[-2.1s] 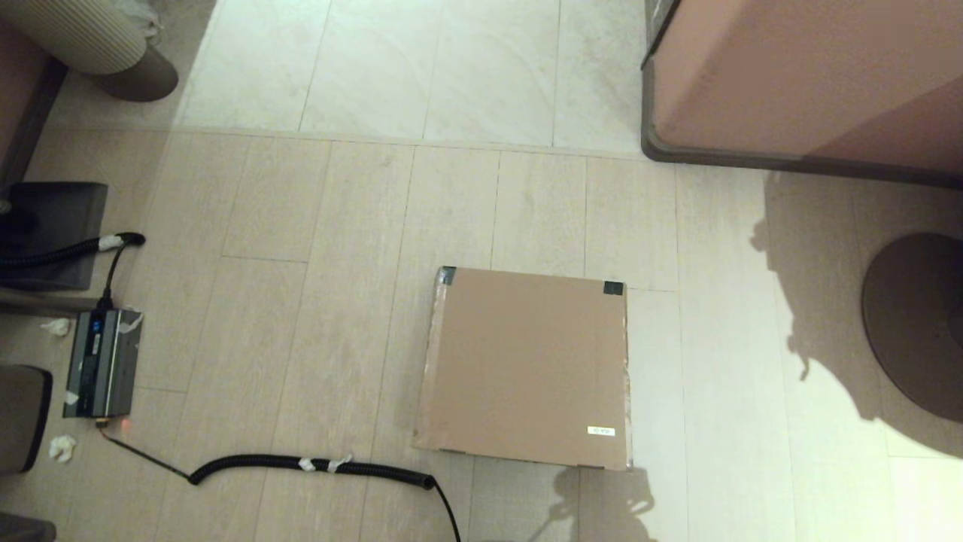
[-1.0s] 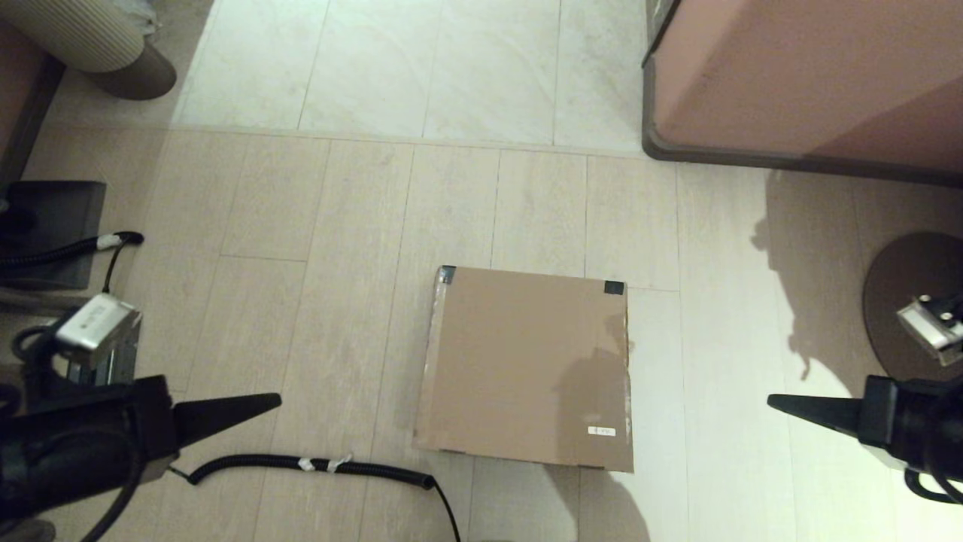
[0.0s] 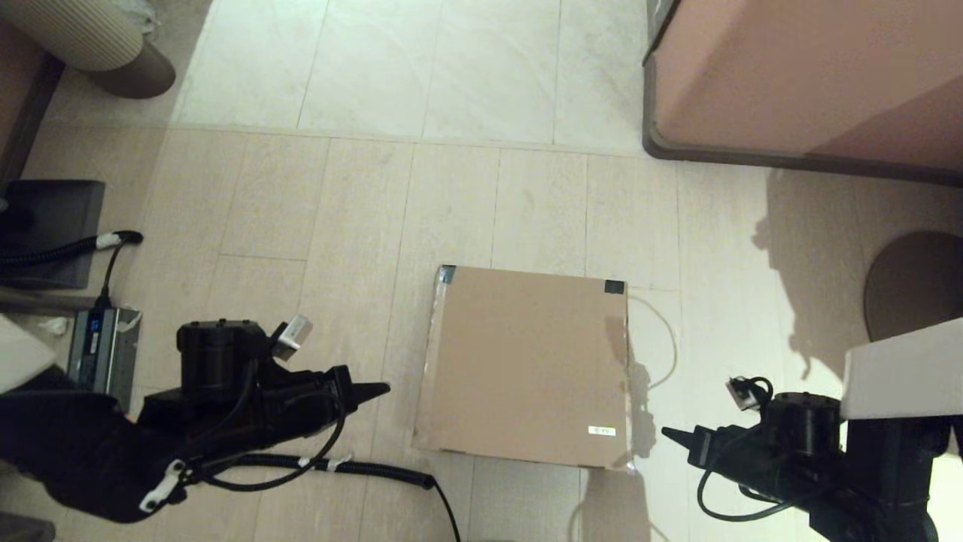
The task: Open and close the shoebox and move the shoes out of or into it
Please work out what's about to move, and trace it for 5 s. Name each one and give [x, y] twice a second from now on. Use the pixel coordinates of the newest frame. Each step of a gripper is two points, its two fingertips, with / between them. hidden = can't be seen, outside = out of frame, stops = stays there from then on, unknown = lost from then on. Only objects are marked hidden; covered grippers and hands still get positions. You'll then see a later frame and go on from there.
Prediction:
robot's left gripper: [379, 397]/[381, 397] [382, 388]/[383, 387] [381, 377]/[382, 376] [381, 370]/[382, 369] [379, 383]/[381, 382] [399, 391]/[401, 390] [413, 400]/[415, 399] [412, 392]/[414, 392] [417, 382]/[419, 382] [415, 371]/[417, 370] [418, 360]/[419, 359]
robot's right gripper: [664, 430]/[665, 430] [637, 452]/[639, 452] [631, 457]/[633, 457] [618, 450]/[619, 450] [619, 447]/[621, 448] [617, 442]/[618, 442] [617, 442]/[618, 442] [618, 437]/[619, 437] [621, 432]/[623, 432] [622, 427]/[623, 427] [626, 424]/[627, 425]

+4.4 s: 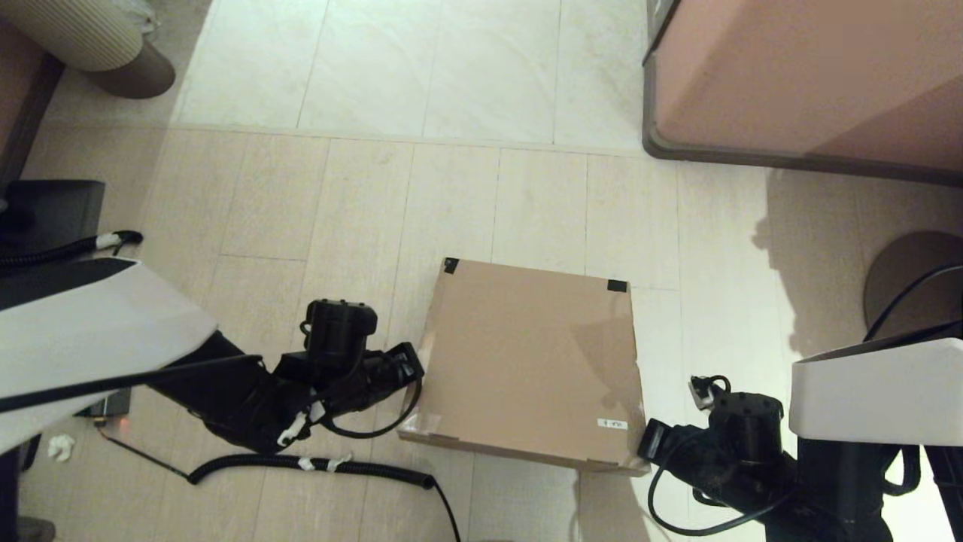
brown cardboard shoebox: [527, 366] [532, 364] [536, 362] [537, 360] [539, 358] [540, 356] [542, 329] [548, 269] [534, 300] stops
robot's left gripper: [415, 373]/[417, 372] [417, 362]/[418, 361] [418, 356]/[420, 354] [417, 344]/[418, 343] [408, 328]/[409, 327] [375, 312]/[377, 310] [360, 305]/[362, 303] [367, 315]/[368, 313] [383, 343]/[384, 342] [400, 330]/[402, 329] [412, 324]/[413, 323]
robot's right gripper: [622, 428]/[624, 428] [624, 424]/[625, 425] [639, 424]/[640, 425] [647, 422]/[647, 423] [655, 408]/[655, 410] [660, 389]/[660, 391] [663, 313]/[663, 314] [705, 229]/[704, 231] [684, 289]/[685, 290] [665, 339]/[666, 339] [633, 345]/[634, 345]

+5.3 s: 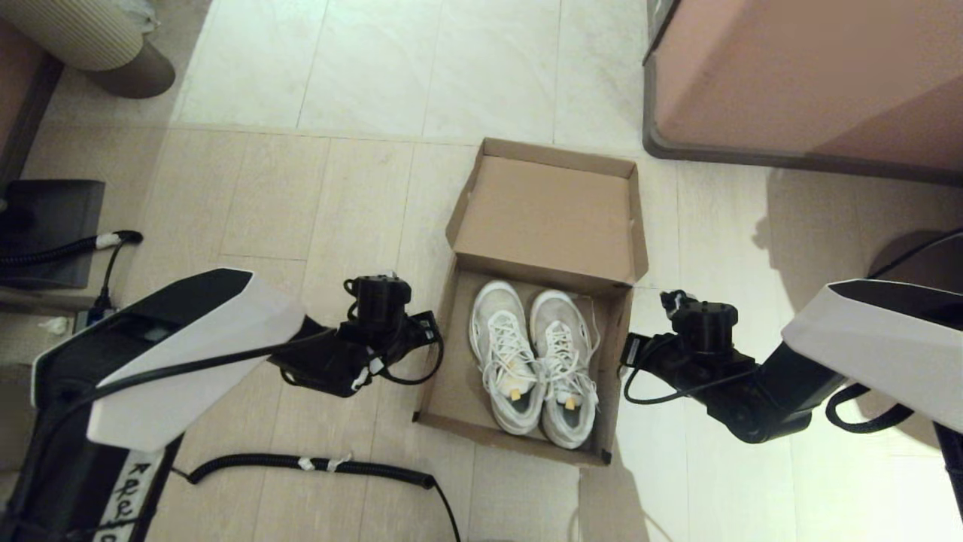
white sneaker: [506, 358] [506, 358] [510, 358] [510, 358] [510, 358] [510, 358] [510, 358] [510, 358] [509, 357] [510, 347] [513, 334]
white sneaker: [563, 369] [564, 364] [569, 361] [569, 361] [569, 361] [569, 361] [569, 361] [568, 361] [566, 360] [568, 353] [575, 347]
robot's left gripper: [422, 327]/[423, 327] [438, 344]/[439, 343] [424, 346]/[425, 345] [376, 341]/[378, 340] [337, 320]/[339, 319] [312, 315]/[314, 314] [287, 307]/[289, 306] [277, 298]/[279, 297] [263, 287]/[266, 286] [254, 279]/[256, 278] [240, 263]/[242, 262]
robot's right gripper: [625, 338]/[626, 338] [616, 314]/[617, 315] [636, 318]/[638, 318] [645, 340]/[647, 340] [584, 366]/[617, 365] [530, 391]/[579, 380] [525, 393]/[576, 381] [516, 390]/[566, 380] [532, 399]/[554, 393] [539, 376]/[552, 373] [551, 351]/[564, 351]

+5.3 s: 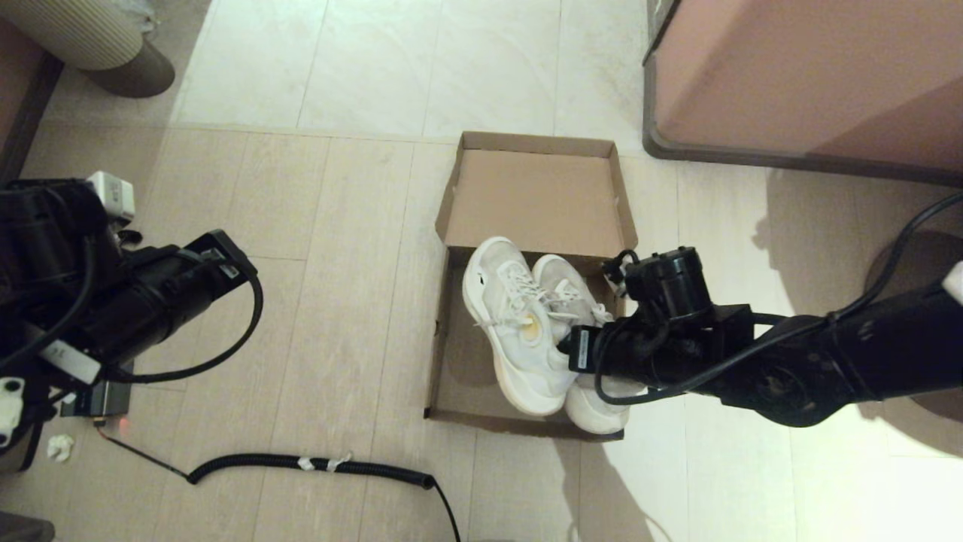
white sneaker: [516, 327] [572, 307] [732, 249] [747, 246] [739, 252] [730, 259] [725, 265] stops
white sneaker: [581, 345] [654, 336] [809, 288] [816, 281] [799, 281] [782, 280] [776, 283] stops
robot's left gripper: [237, 262]/[239, 260] [228, 269]/[231, 268] [221, 277]/[223, 275] [232, 284]/[234, 283] [233, 288]/[236, 287] [229, 295]/[231, 293] [218, 298]/[221, 296] [208, 296]/[210, 295] [201, 294]/[203, 292] [176, 282]/[178, 281] [176, 281]/[179, 280]
robot's right gripper: [556, 344]/[570, 346] [617, 327]/[632, 331] [784, 264]/[800, 270] [801, 267]/[815, 273] [774, 277]/[786, 281] [762, 284]/[773, 287] [759, 288]/[770, 291] [758, 287]/[773, 291] [747, 285]/[786, 295] [762, 287]/[815, 301] [754, 271]/[810, 283]

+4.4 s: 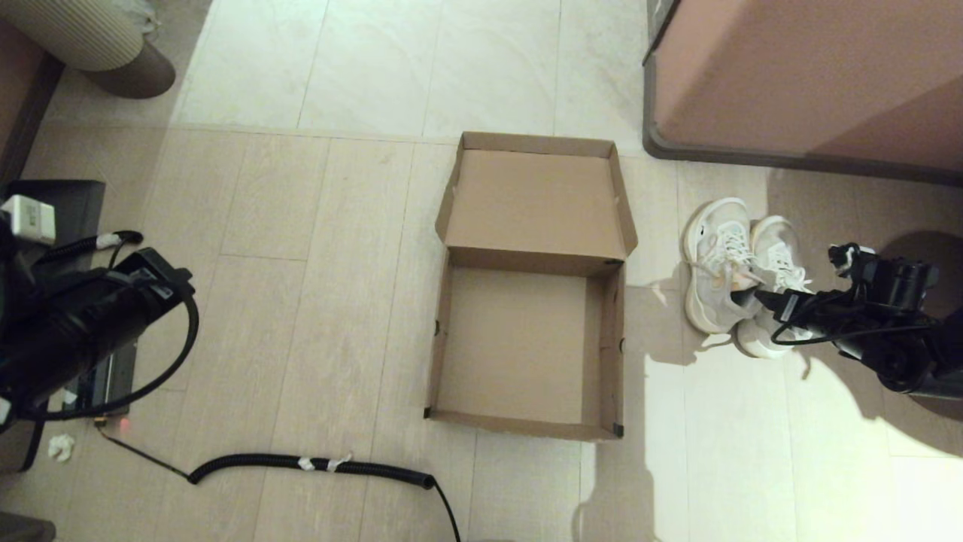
white sneaker: [721, 267] [721, 267] [721, 267] [719, 268] [722, 271] [725, 299] [748, 309] [717, 290] [615, 289] [553, 313] [510, 337]
white sneaker: [773, 288] [773, 288] [773, 288] [772, 289] [772, 289] [781, 322] [807, 342] [775, 326] [684, 317] [621, 332] [573, 349]
robot's left gripper: [181, 282]/[184, 281] [176, 281]/[178, 279] [178, 282]/[180, 281] [167, 284]/[169, 283] [158, 282]/[160, 281] [149, 303]/[151, 302] [137, 338]/[139, 336] [146, 342]/[148, 340] [161, 344]/[163, 342] [171, 329]/[174, 327] [170, 324]/[172, 323]
robot's right gripper: [759, 290]/[809, 303] [756, 270]/[813, 283] [744, 289]/[800, 301] [740, 304]/[794, 317] [752, 307]/[776, 313] [759, 327]/[772, 330] [782, 336]/[795, 340] [766, 315]/[779, 319] [659, 313]/[672, 314] [582, 340]/[596, 339] [546, 365]/[558, 363]

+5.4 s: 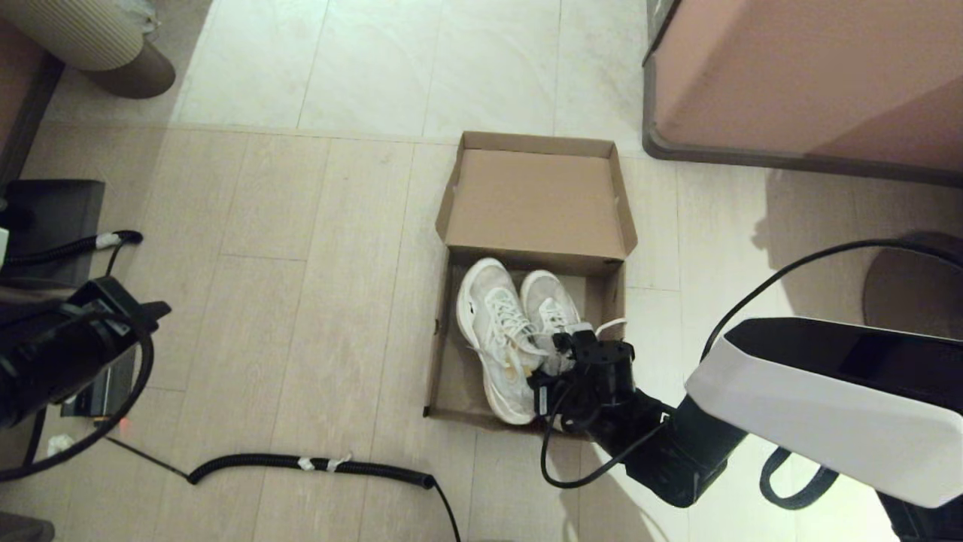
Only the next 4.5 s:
robot's left gripper: [158, 315]/[160, 314] [158, 316]/[160, 314] [186, 311]/[188, 310] [189, 335]/[192, 333] [196, 332]/[198, 330] [190, 328]/[193, 327] [188, 328]/[191, 327] [183, 329]/[186, 328] [166, 349]/[169, 348] [165, 347]/[167, 345]
robot's right gripper: [535, 368]/[547, 366] [536, 379]/[558, 374] [528, 376]/[571, 368] [561, 349]/[616, 353] [573, 328]/[621, 351] [566, 317]/[611, 340] [545, 298]/[588, 321] [507, 312]/[557, 333] [504, 280]/[560, 302] [520, 319]/[583, 313]

